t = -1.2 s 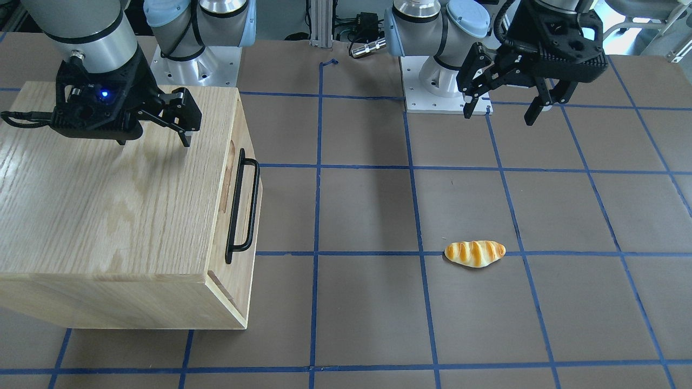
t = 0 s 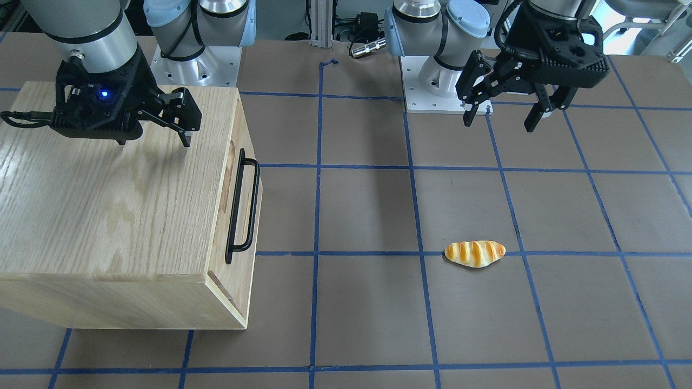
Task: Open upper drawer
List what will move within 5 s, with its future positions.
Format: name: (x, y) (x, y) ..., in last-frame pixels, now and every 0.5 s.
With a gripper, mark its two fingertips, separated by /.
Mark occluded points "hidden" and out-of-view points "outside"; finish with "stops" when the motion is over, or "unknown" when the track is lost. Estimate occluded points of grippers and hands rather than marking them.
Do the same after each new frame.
upper wooden drawer with black handle: (132, 199) (132, 199) (132, 199) (132, 199) (132, 199) (132, 199) (133, 199) (135, 199) (139, 199) (157, 199) (181, 199)
right gripper: (467, 125)/(529, 131) (415, 142)/(473, 146) (364, 159)/(418, 162) (323, 173)/(375, 176) (294, 185)/(344, 187) (264, 196)/(312, 198) (249, 203)/(296, 205) (251, 203)/(297, 207) (253, 203)/(300, 208) (272, 205)/(319, 210) (297, 207)/(344, 212)

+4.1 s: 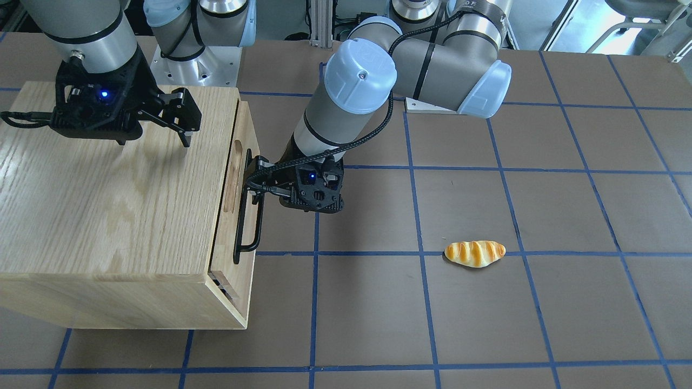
upper wooden drawer with black handle: (140, 199) (163, 199) (187, 200) (211, 200) (226, 200) (239, 200) (249, 201) (259, 201) stops
right gripper: (254, 203)/(301, 209) (279, 205)/(326, 211) (304, 208)/(351, 212) (329, 210)/(375, 215) (346, 210)/(393, 216) (359, 210)/(407, 217) (370, 210)/(418, 218) (383, 208)/(432, 216) (419, 182)/(473, 188) (456, 156)/(514, 160) (469, 143)/(529, 146)

